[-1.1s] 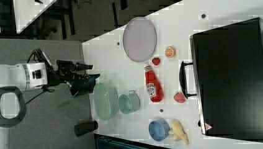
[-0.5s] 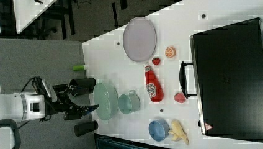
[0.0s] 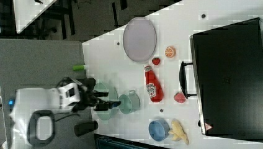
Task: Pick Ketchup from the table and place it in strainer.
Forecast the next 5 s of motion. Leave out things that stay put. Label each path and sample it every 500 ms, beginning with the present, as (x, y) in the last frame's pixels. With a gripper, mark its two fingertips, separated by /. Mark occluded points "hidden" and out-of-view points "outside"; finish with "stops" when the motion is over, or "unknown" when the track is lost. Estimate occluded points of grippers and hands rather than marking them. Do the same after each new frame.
red ketchup bottle: (153, 84) (153, 84) (153, 84) (152, 84) (146, 84) (139, 84) (130, 83) (101, 84) (86, 90) (84, 102) (91, 104)
black robot gripper: (108, 94)/(121, 103) (124, 92)/(134, 98) (139, 89)/(146, 92) (151, 86)/(157, 88) (145, 85)/(150, 87) (139, 84)/(144, 86) (130, 84)/(136, 86) (101, 86)/(108, 88) (86, 93)/(92, 94) (84, 105)/(89, 106) (81, 97)/(87, 100)

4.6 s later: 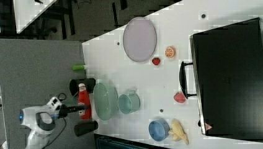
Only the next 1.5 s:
red ketchup bottle: (84, 103) (92, 104) (100, 104) (106, 105)
black robot gripper: (84, 107)/(89, 107) (81, 96)/(87, 99) (77, 85)/(84, 91) (74, 75)/(82, 83)

